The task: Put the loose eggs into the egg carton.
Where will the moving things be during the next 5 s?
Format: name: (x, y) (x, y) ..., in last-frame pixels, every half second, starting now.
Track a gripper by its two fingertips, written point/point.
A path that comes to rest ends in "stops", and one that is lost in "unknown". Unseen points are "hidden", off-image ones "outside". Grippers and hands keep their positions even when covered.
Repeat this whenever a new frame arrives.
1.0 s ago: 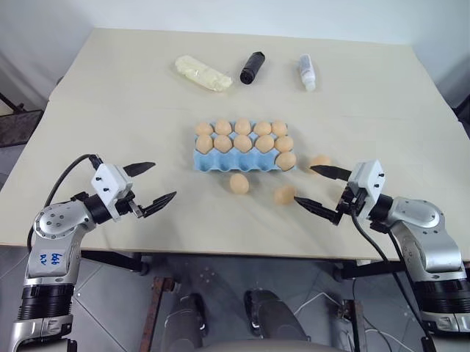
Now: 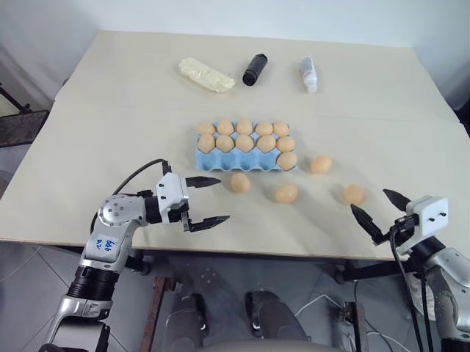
brown egg: (354, 194) (356, 195) (317, 176) (273, 153) (269, 157) (267, 159) (270, 160) (262, 158) (267, 159) stops
brown egg: (321, 164) (322, 165) (322, 165) (323, 165) (321, 165) (320, 164) (323, 166) (307, 146) (251, 154) (246, 161) (246, 161)
left gripper: (222, 181)/(230, 216) (217, 179)/(227, 213) (196, 175)/(211, 207) (189, 174)/(206, 203) (209, 173)/(224, 203) (222, 170)/(234, 201) (208, 172)/(224, 202) (182, 168)/(203, 194) (165, 171)/(188, 194) (180, 171)/(200, 197) (204, 172)/(219, 201)
right gripper: (383, 189)/(350, 204) (365, 186)/(342, 194) (322, 166)/(302, 175) (297, 149)/(276, 161) (343, 168)/(315, 182) (363, 167)/(330, 183) (327, 153)/(301, 166) (303, 135)/(288, 148) (259, 135)/(241, 155) (301, 153)/(279, 178) (337, 184)/(315, 209)

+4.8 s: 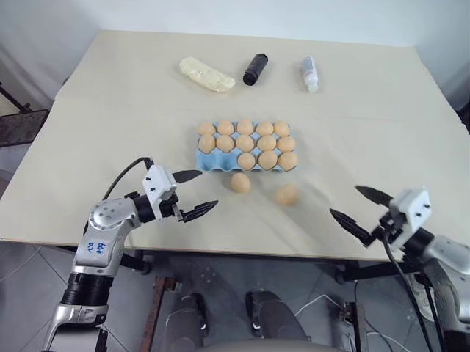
brown egg: (287, 194) (287, 194) (286, 195) (262, 180) (238, 165) (225, 159) (230, 158) stops
brown egg: (240, 183) (240, 183) (242, 183) (242, 183) (243, 183) (240, 183) (245, 183) (251, 180) (235, 167) (219, 153) (212, 156)
left gripper: (203, 172)/(219, 201) (206, 172)/(220, 201) (183, 175)/(201, 202) (178, 174)/(198, 200) (173, 173)/(194, 198) (189, 175)/(208, 201) (228, 176)/(250, 198) (244, 170)/(258, 186) (228, 158)/(243, 173) (212, 146)/(228, 159) (205, 139)/(222, 155)
right gripper: (355, 186)/(329, 209) (311, 181)/(294, 208) (280, 184)/(272, 201) (265, 165)/(254, 188) (250, 147)/(237, 175) (312, 175)/(295, 202) (325, 177)/(301, 204) (324, 180)/(300, 208) (321, 183)/(299, 210) (318, 186)/(298, 213) (317, 188)/(297, 213)

